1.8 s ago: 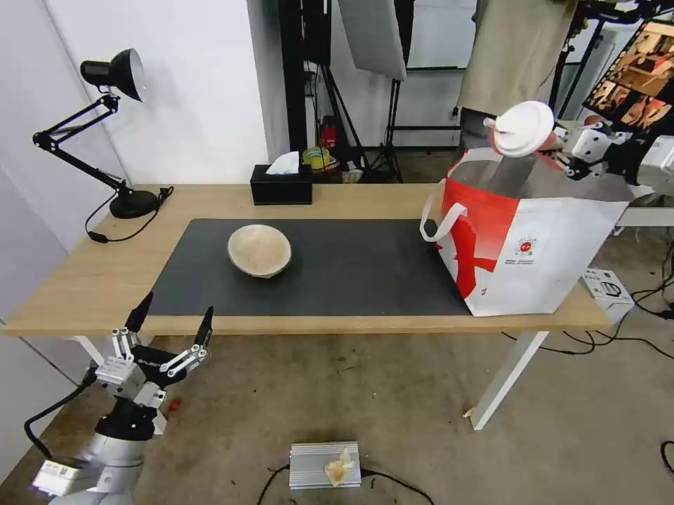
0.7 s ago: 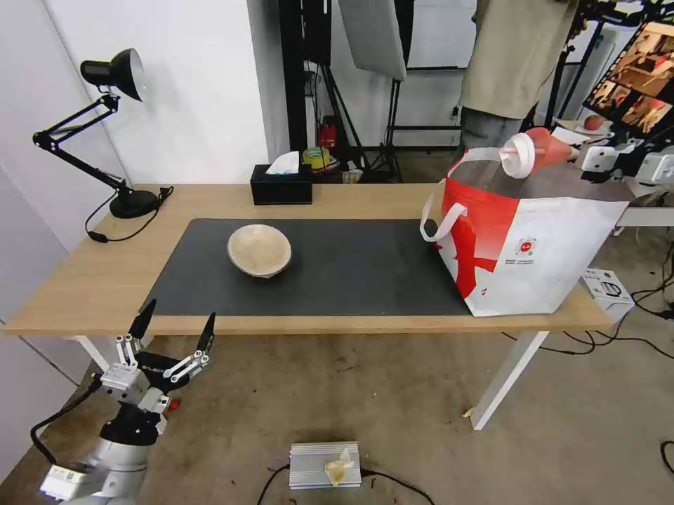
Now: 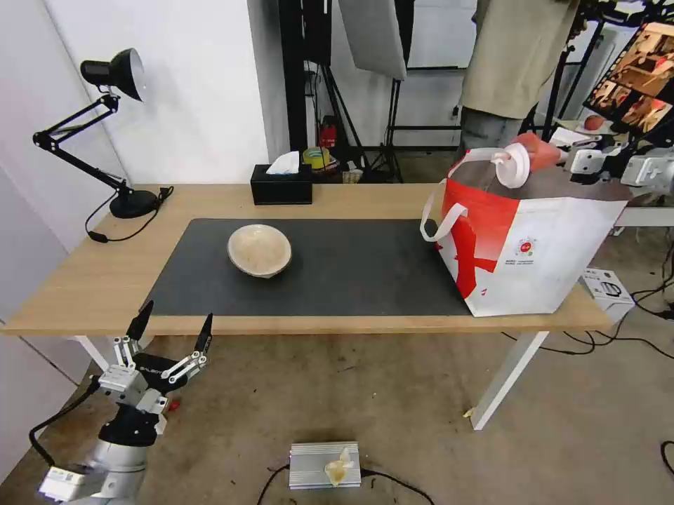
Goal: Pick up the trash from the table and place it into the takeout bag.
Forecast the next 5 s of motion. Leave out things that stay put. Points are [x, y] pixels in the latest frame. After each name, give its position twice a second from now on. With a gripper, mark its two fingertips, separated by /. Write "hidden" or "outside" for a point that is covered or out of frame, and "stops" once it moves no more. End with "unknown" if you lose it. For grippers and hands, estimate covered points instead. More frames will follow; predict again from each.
red drink cup with white lid: [528, 158] [512, 181] hidden hidden hidden hidden hidden hidden hidden hidden hidden
robot's left gripper: [152, 305]/[211, 318] [152, 307]/[211, 320] [154, 306]/[213, 320] [158, 307]/[216, 319] [156, 308]/[215, 320] [153, 303]/[213, 316] [150, 296]/[212, 310] [156, 292]/[218, 305] [146, 292]/[210, 302] [137, 290]/[203, 300] [132, 288]/[199, 296]
robot's right gripper: [550, 148]/[547, 156] [557, 138]/[545, 174] [566, 132]/[548, 181] [571, 127]/[553, 178] [567, 116]/[547, 168] [569, 96]/[540, 152] [570, 99]/[517, 145] [559, 93]/[496, 123] [511, 125]/[453, 143] [477, 176]/[425, 193] [463, 219]/[414, 236]

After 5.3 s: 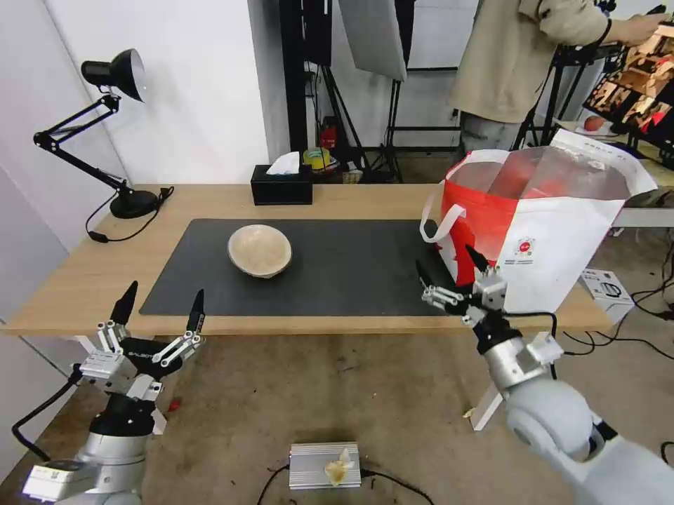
robot's left gripper: [135, 286]/[202, 295] [147, 283]/[212, 293] [152, 279]/[217, 289] [154, 279]/[219, 288] [160, 275]/[224, 284] [164, 271]/[227, 282] [195, 257]/[254, 272] [235, 252]/[286, 276] [252, 243]/[295, 275] [261, 233]/[298, 268] [271, 242]/[303, 278]
robot's right gripper: [467, 244]/[417, 260] [483, 259]/[430, 274] [512, 268]/[453, 282] [505, 279]/[447, 295] [499, 283]/[441, 301] stops

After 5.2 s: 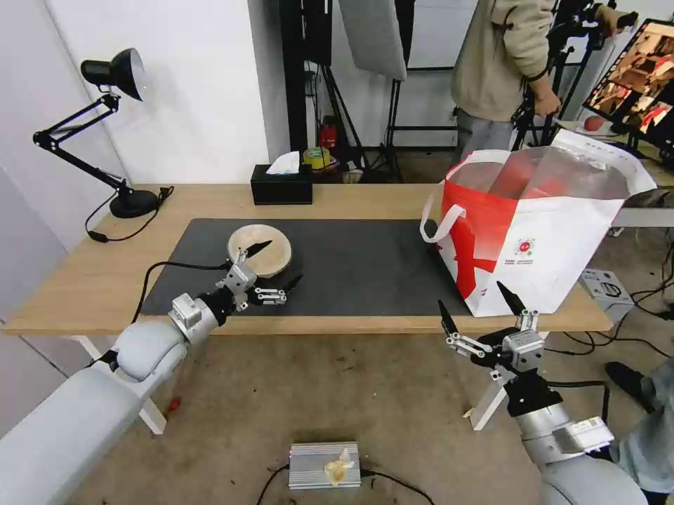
beige paper bowl: [259, 251] [259, 251] [259, 251] [259, 251] [259, 251] [259, 251] [257, 250] [252, 246] [252, 240] [255, 232] [259, 225]
robot's left gripper: [269, 242]/[300, 277] [267, 249]/[295, 283] [265, 250]/[292, 283] [255, 250]/[283, 282] [255, 251]/[281, 283] [251, 247]/[276, 277] [247, 248]/[272, 278] [254, 251]/[268, 269] [263, 262]/[263, 263] [262, 265]/[263, 265] [270, 251]/[270, 251]

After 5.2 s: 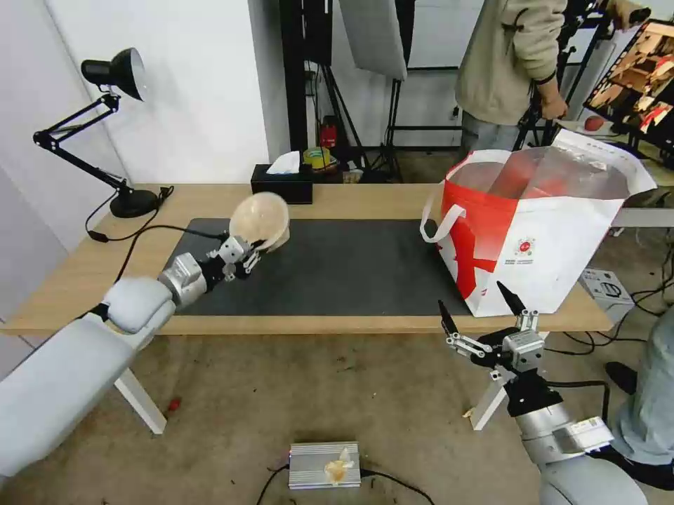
beige paper bowl: [260, 222] [294, 177] [368, 98] [424, 71] [469, 66] [498, 79] [496, 103] [492, 126] [480, 144] [471, 158] [472, 154]
robot's left gripper: [274, 237]/[275, 238] [314, 190]/[315, 190] [382, 118]/[383, 119] [439, 96]/[439, 97] [481, 85]/[482, 86] [516, 103]/[516, 104] [514, 125]/[514, 125] [496, 151]/[497, 152] [483, 169]/[483, 170] [475, 180]/[475, 181] [474, 173]/[478, 190]

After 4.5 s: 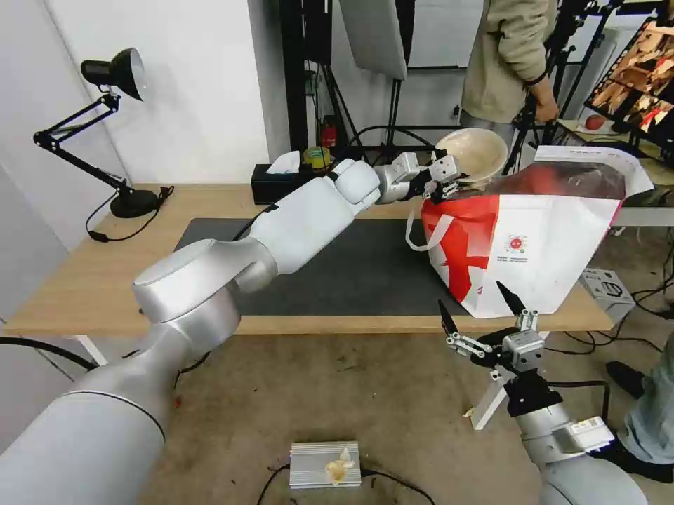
beige paper bowl: [471, 158] [472, 154] [484, 157] [490, 166] [491, 164] [494, 163] [500, 166] [507, 170] [510, 169] [521, 167] [527, 166]
robot's left gripper: [475, 180]/[475, 181] [474, 173]/[478, 190] [473, 155]/[484, 195] [475, 151]/[486, 194] [476, 134]/[489, 179] [486, 125]/[501, 171] [499, 134]/[517, 179] [497, 144]/[516, 187] [498, 144]/[518, 188] [513, 129]/[535, 175] [522, 118]/[546, 165]

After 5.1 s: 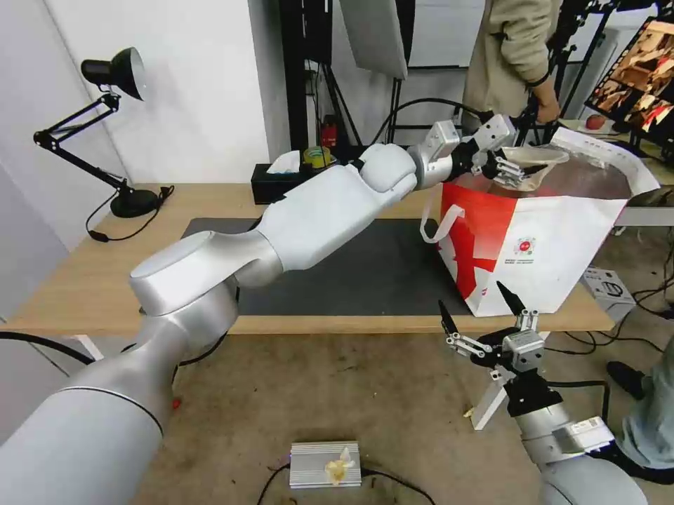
beige paper bowl: [529, 166] [511, 163] [517, 163] [523, 162] [529, 162] [535, 161] [533, 160] [521, 164] [510, 168] stops
robot's left gripper: [527, 121]/[551, 168] [499, 124]/[522, 168] [477, 113]/[502, 155] [497, 119]/[527, 158] [510, 119]/[543, 158] [514, 114]/[552, 149] [514, 113]/[552, 148] [508, 99]/[561, 109] [523, 71]/[586, 70] [524, 27]/[597, 15] outside

